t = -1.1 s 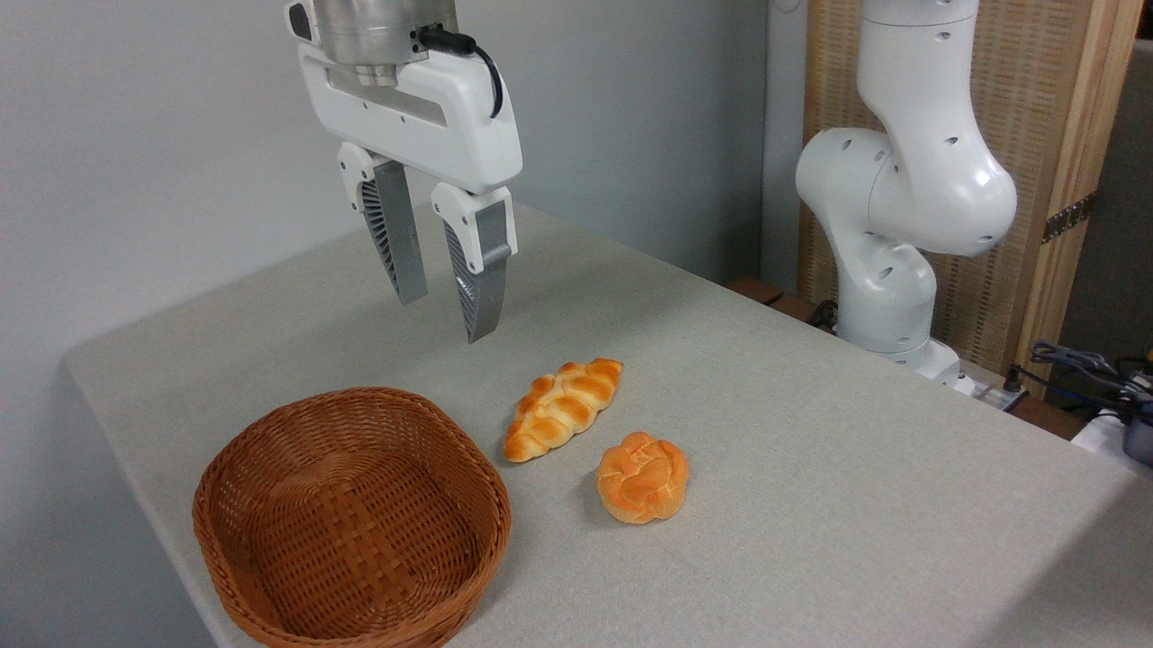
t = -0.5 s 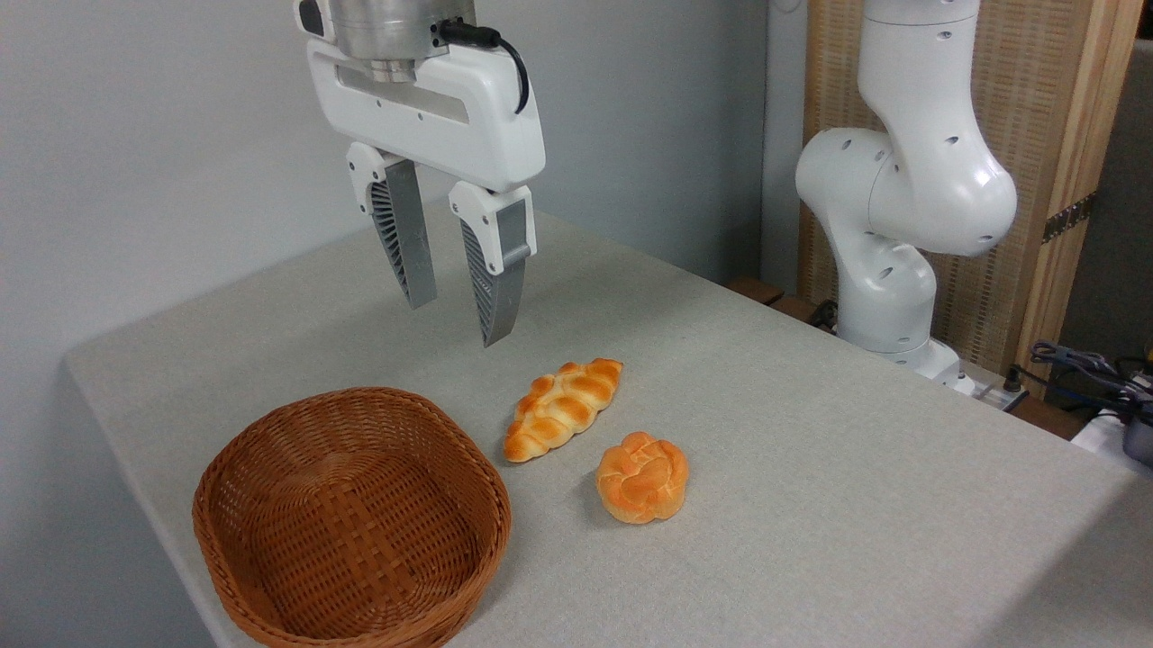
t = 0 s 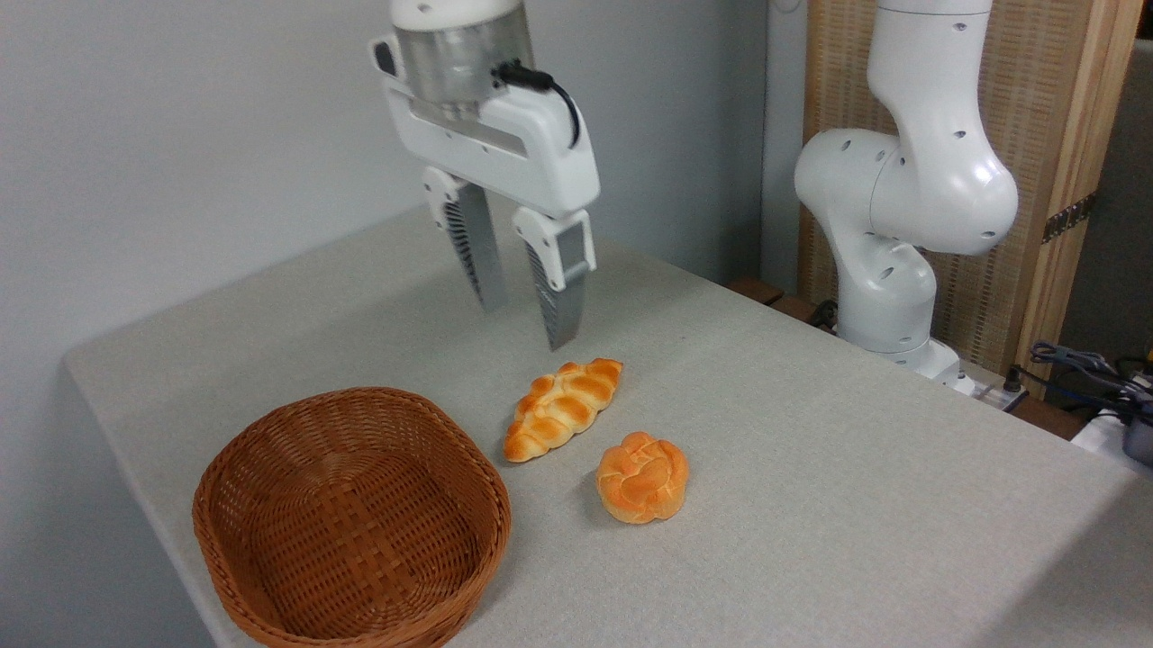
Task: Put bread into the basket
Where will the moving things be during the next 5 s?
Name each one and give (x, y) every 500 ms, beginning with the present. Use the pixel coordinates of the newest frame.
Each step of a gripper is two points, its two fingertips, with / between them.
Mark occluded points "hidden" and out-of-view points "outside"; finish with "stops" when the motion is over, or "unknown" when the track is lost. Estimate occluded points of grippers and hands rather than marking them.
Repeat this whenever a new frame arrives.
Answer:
long braided bread: (562, 407) (562, 407) (562, 407) (562, 408) (549, 381) (495, 338) (374, 397) (364, 439) (376, 474) stops
robot gripper: (494, 308)/(562, 344) (514, 351)/(577, 387) (529, 382)/(588, 417) (540, 395)/(584, 421) (536, 371)/(561, 384) (480, 323)/(505, 336) (364, 377)/(389, 395) (349, 408)/(378, 431) (348, 369)/(393, 415) (401, 300)/(463, 342) (423, 297)/(495, 337)

